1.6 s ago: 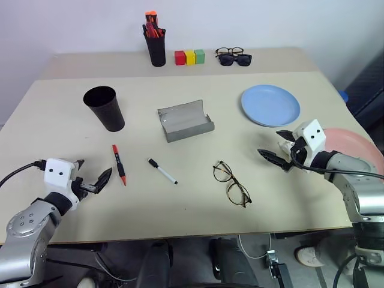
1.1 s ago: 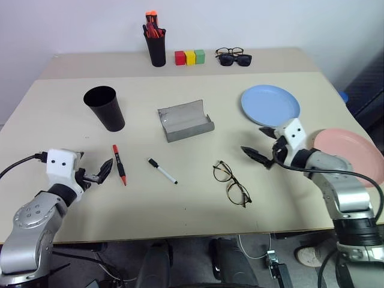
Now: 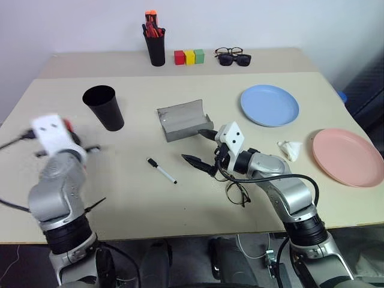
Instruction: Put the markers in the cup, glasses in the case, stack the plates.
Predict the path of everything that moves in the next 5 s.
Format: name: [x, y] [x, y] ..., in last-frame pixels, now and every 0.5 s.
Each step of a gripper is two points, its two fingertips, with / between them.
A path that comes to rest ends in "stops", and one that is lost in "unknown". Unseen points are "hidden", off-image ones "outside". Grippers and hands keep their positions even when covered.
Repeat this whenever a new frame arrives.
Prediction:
red and black marker: [74, 143] [89, 126] [104, 110] [110, 109] [110, 109] [110, 109] [110, 109] [110, 109] [110, 109] hidden [110, 109]
white marker with black cap: [163, 171] [163, 171] [163, 171] [163, 171] [161, 173] [160, 175] [131, 115] [73, 53] [92, 83] hidden hidden
left gripper: [76, 138]/[70, 138] [89, 105]/[78, 106] [102, 73]/[86, 75] [132, 110]/[111, 99] [156, 155]/[143, 139] [165, 177]/[165, 173] [135, 115]/[132, 112] [74, 47]/[68, 48] [92, 76]/[83, 76] [160, 91]/[139, 75] [186, 142]/[174, 128]
right gripper: [181, 155]/[197, 131] [176, 152]/[192, 128] [171, 149]/[188, 125] [177, 147]/[194, 123] [182, 145]/[198, 122] [181, 146]/[198, 124] [184, 146]/[200, 123] [176, 149]/[191, 125] [176, 149]/[191, 125] [179, 147]/[195, 124] [193, 148]/[210, 126]

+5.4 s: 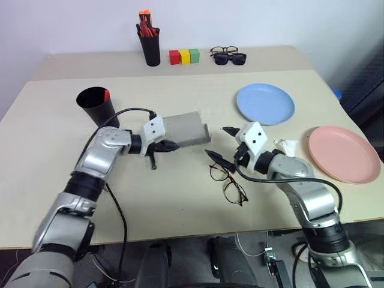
gray glasses case: [179, 131] [174, 154] [174, 154] [174, 154] [174, 154] [174, 154] [174, 154] [174, 154] [174, 154] [174, 154] [173, 160]
round tortoiseshell glasses: [231, 183] [231, 183] [231, 180] [231, 181] [231, 182] [231, 182] [215, 149] [186, 136] [180, 147] [173, 158] hidden
left gripper: [179, 147]/[176, 143] [170, 177]/[171, 157] [163, 171]/[157, 154] [147, 168]/[135, 155] [168, 185]/[159, 168] [176, 192]/[167, 174] [156, 181]/[146, 167] [146, 168]/[136, 156] [154, 142]/[147, 135] [162, 117]/[159, 114] [168, 128]/[165, 125]
right gripper: [205, 150]/[222, 128] [226, 184]/[238, 163] [229, 178]/[233, 172] [220, 158]/[221, 155] [227, 179]/[234, 166] [229, 183]/[232, 176] [214, 150]/[216, 146] [188, 137]/[192, 130] [192, 147]/[198, 134] [197, 158]/[204, 138] [215, 157]/[224, 138]

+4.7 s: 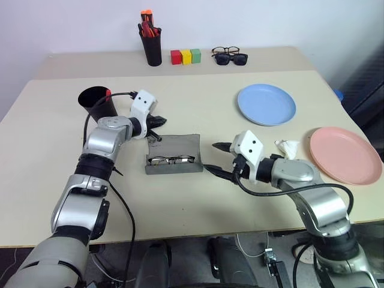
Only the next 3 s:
gray glasses case: [174, 154] [172, 164] [170, 174] [169, 182] stops
blue plate: [268, 106] [267, 105] [266, 105] [265, 104] [297, 124] [329, 144] [355, 160]
left gripper: [167, 121]/[164, 118] [168, 132]/[165, 130] [169, 144]/[167, 142] [171, 154]/[169, 151] [175, 155]/[173, 152] [180, 155]/[178, 152] [185, 154]/[183, 152]
right gripper: [202, 165]/[212, 145] [224, 151]/[233, 134] [246, 137]/[253, 124] [263, 125]/[269, 116] [284, 139]/[288, 130] [304, 154]/[308, 144] [318, 168]/[328, 146]

